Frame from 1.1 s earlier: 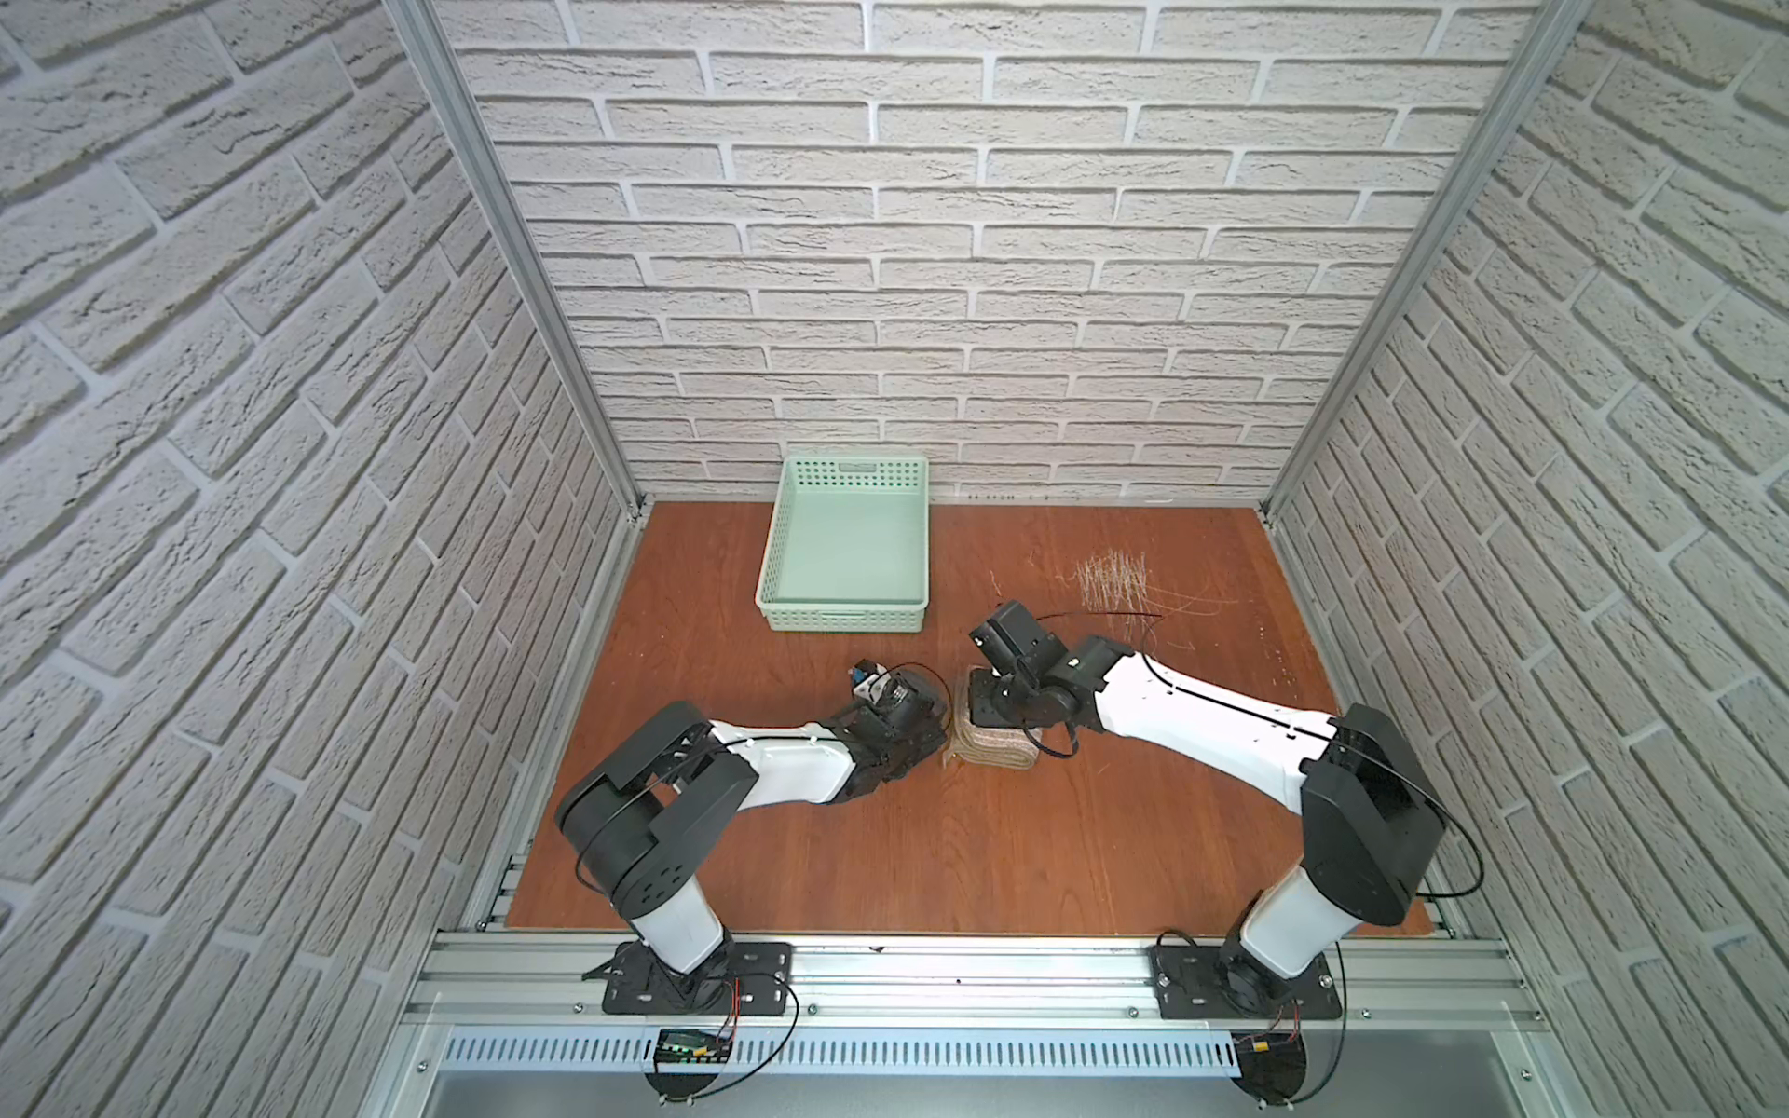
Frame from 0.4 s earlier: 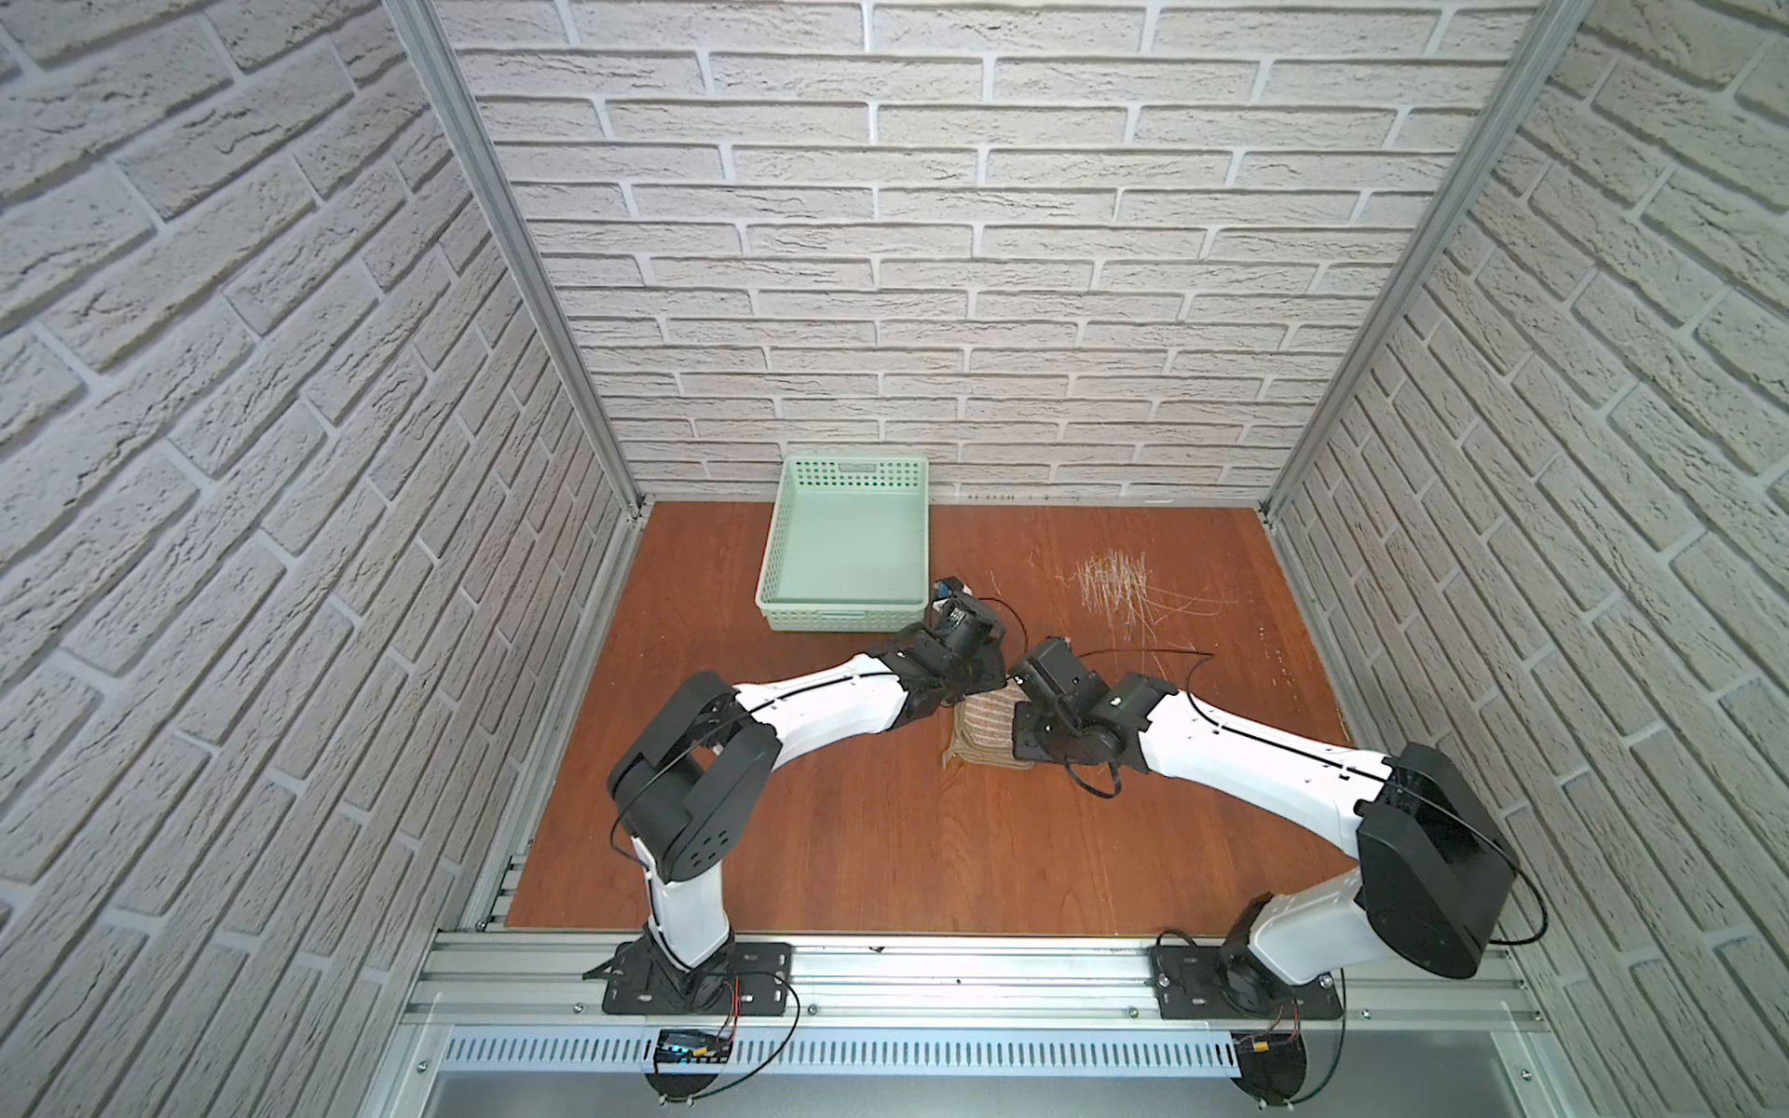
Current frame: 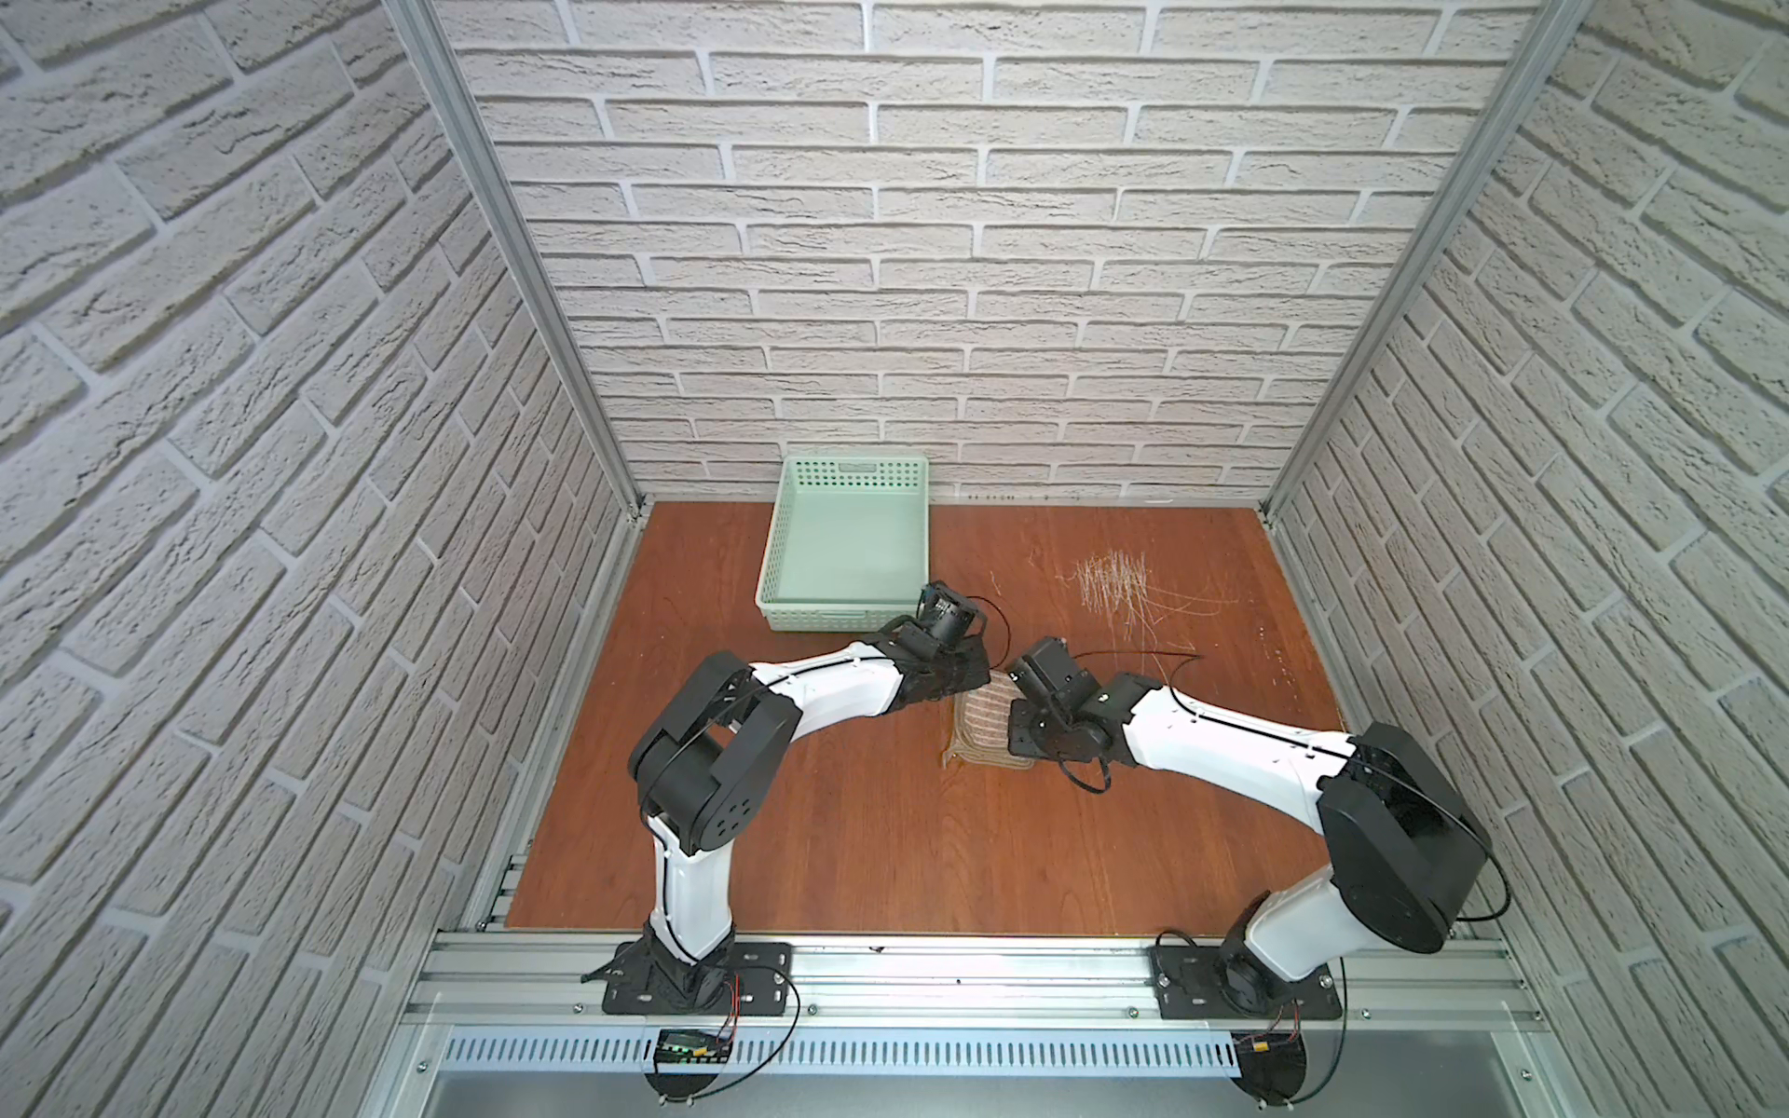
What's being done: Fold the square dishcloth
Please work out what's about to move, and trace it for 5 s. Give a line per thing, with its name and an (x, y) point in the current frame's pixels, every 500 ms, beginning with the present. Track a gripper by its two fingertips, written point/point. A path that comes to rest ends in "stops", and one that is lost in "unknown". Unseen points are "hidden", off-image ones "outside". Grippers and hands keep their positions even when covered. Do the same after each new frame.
robot's left gripper: (980, 669)/(987, 668) (973, 679)/(979, 678) (963, 680)/(970, 677) (978, 687)/(985, 686) (977, 728)/(983, 727) (974, 736)/(979, 735) (974, 733)/(981, 732) (981, 695)/(987, 694) (962, 686)/(968, 685) (954, 681)/(959, 680) (937, 670)/(942, 668)
robot's right gripper: (1019, 734)/(1024, 735) (1021, 752)/(1026, 752) (1023, 751)/(1031, 752) (1024, 685)/(1036, 687) (1016, 693)/(1026, 695) (1019, 685)/(1028, 688) (1025, 672)/(1034, 674) (1038, 694)/(1047, 696) (1031, 705)/(1040, 707) (1030, 712)/(1037, 714) (1027, 697)/(1034, 699)

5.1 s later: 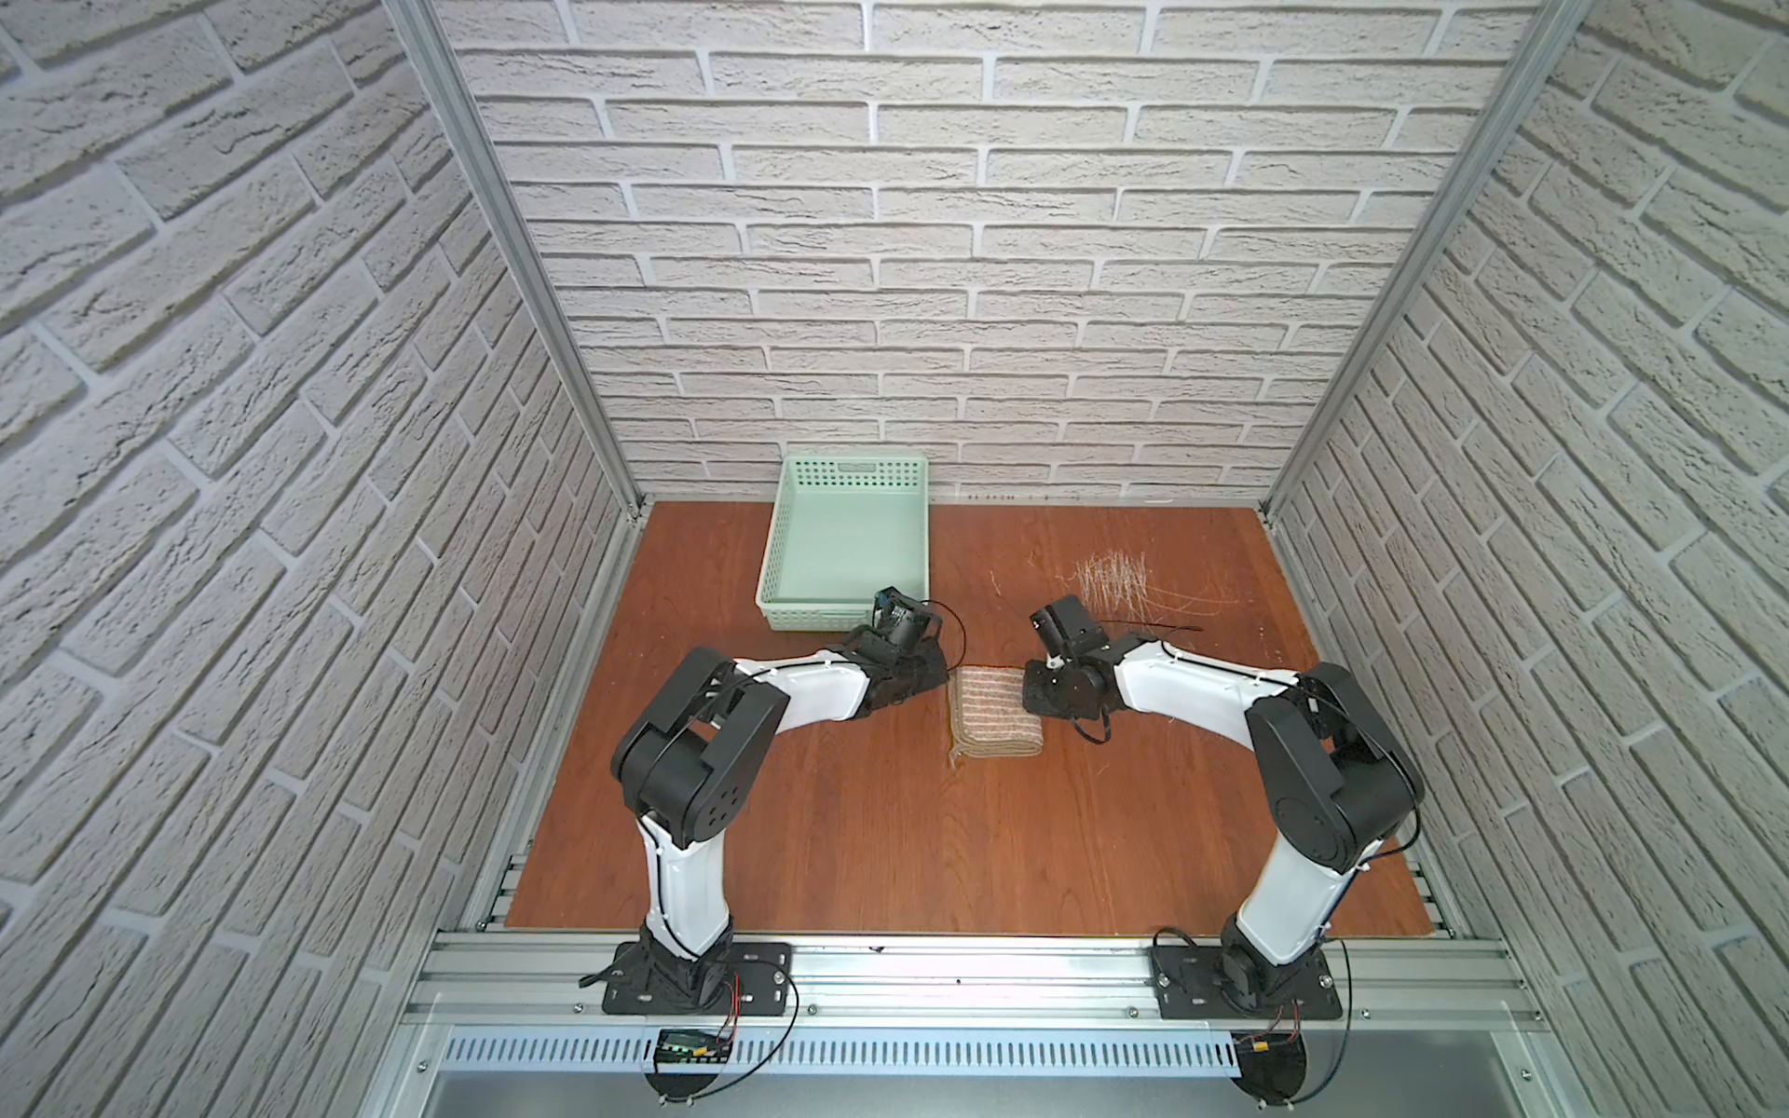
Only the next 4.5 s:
robot's left gripper: (936, 665)/(941, 663) (881, 641)/(901, 635) (742, 657)/(812, 630) (633, 680)/(703, 642) (655, 645)/(722, 624) (671, 639)/(737, 628) (684, 645)/(747, 637) stops
robot's right gripper: (1031, 697)/(1040, 698) (1070, 655)/(1103, 660) (1145, 639)/(1218, 654) (1197, 649)/(1276, 669) (1208, 638)/(1281, 661) (1176, 644)/(1243, 658) (1157, 646)/(1221, 654) stops

